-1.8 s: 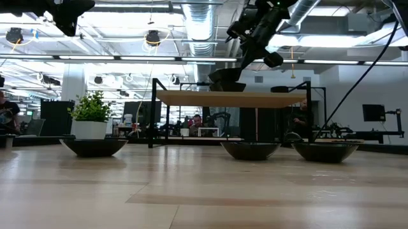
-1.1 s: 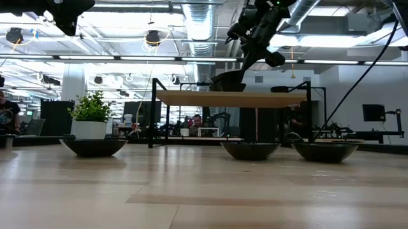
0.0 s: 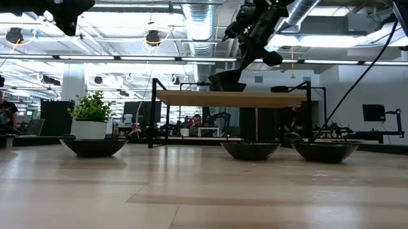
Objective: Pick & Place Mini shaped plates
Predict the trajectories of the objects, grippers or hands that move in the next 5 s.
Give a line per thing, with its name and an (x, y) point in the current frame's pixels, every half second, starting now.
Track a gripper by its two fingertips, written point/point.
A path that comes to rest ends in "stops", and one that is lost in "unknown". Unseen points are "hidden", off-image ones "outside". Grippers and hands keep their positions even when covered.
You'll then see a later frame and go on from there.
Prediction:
black square mini bowl: (225, 78) (225, 84) stops
robot's left gripper: (96, 3)/outside (96, 3)/outside (95, 3)/outside (95, 2)/outside outside (120, 0)/outside (129, 39)/(128, 17) (138, 52)/(144, 32) (121, 86)/(133, 70) (88, 117)/(103, 112) (92, 137)/(108, 134)
robot's right gripper: (240, 70)/(240, 70) (239, 70)/(241, 72) (245, 31)/(246, 34) outside outside (337, 14)/(337, 15) (332, 12)/(332, 13) (332, 28)/(331, 29) stops

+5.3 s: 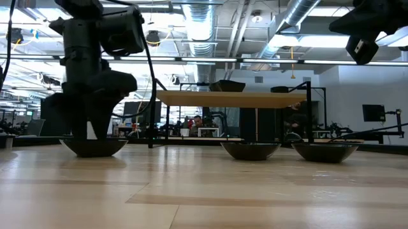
black shallow mini plate: (94, 148) (94, 148) (94, 148) (94, 148) (94, 148) (107, 135) (141, 87) (180, 51) (187, 77) (186, 88) (187, 90)
robot's left gripper: (82, 144)/(100, 141) (80, 147)/(97, 144) (81, 147)/(98, 143) (85, 146)/(98, 143) (87, 148)/(94, 147) (93, 143)/(93, 143) (136, 64)/(136, 64) (177, 53)/(177, 53) (177, 76)/(177, 76) (177, 87)/(177, 87) (177, 89)/(178, 89)

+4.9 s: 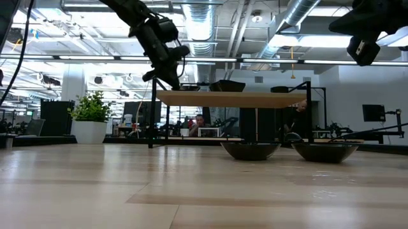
robot's left gripper: (177, 89)/(178, 89) (178, 89)/(179, 88) (175, 85)/(179, 83) (188, 74)/(192, 71) (192, 79)/(197, 76) (189, 86)/(194, 84) (186, 88)/(190, 86) (183, 85)/(187, 83) (172, 82)/(177, 80) (189, 70)/(193, 68) (193, 76)/(196, 74)

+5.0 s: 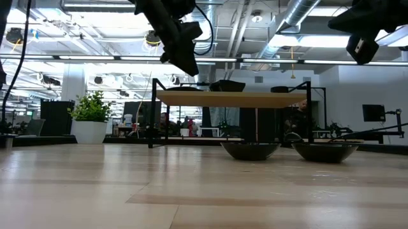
robot's left gripper: (193, 76)/(196, 74) (192, 81)/(196, 81) (190, 86)/(195, 88) (157, 53)/(164, 47) (12, 63)/(35, 61) outside outside outside outside outside outside

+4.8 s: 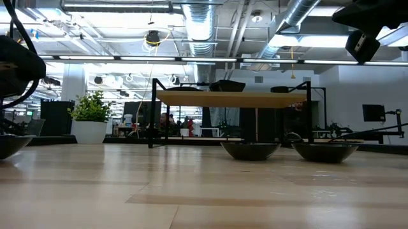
black shallow mini plate: (4, 146) (42, 87) (150, 45) (190, 45) (187, 61) (186, 63) (185, 63) (193, 53) (204, 39) (214, 31) (214, 33)
robot's left gripper: outside (9, 87)/(10, 87) (142, 50)/(142, 50) (179, 48)/(179, 48) (178, 64)/(178, 64) (184, 57)/(184, 57) (182, 60)/(182, 60) (187, 53)/(187, 53) (204, 32)/(204, 32) stops
robot's right gripper: (332, 19)/(331, 20) (332, 19)/(331, 20) (331, 16)/(331, 17) (331, 15)/(331, 16) (331, 16)/(331, 17) (331, 16)/(330, 17) (331, 16)/(331, 17) (321, 8)/(321, 9) outside outside/(257, 1) (235, 10)/(240, 13)

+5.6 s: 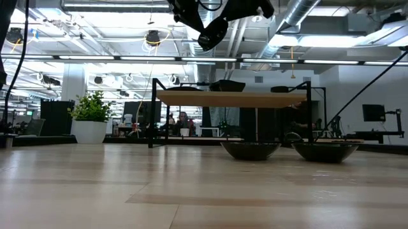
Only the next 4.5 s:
black shallow mini plate: (213, 34) (214, 33) (215, 31) (214, 28) (214, 27) (212, 23) (200, 29) (194, 22) (190, 18) (190, 1)
robot's left gripper: (204, 33)/(204, 33) (205, 32)/(205, 32) (206, 32)/(206, 32) (210, 28)/(211, 27) (198, 4)/(201, 2) (180, 19)/(185, 12) (165, 21)/(171, 13) (157, 30)/(163, 23) (162, 17)/(167, 9) (162, 8)/outside
robot's right gripper: (223, 17)/(227, 19) (224, 20)/(228, 22) (225, 20)/(225, 20) (223, 19)/(223, 19) (224, 20)/(224, 20) (224, 20)/(224, 20) (214, 30)/(214, 30) (208, 26)/(208, 26) (206, 23)/(206, 23) (204, 6)/(204, 6)

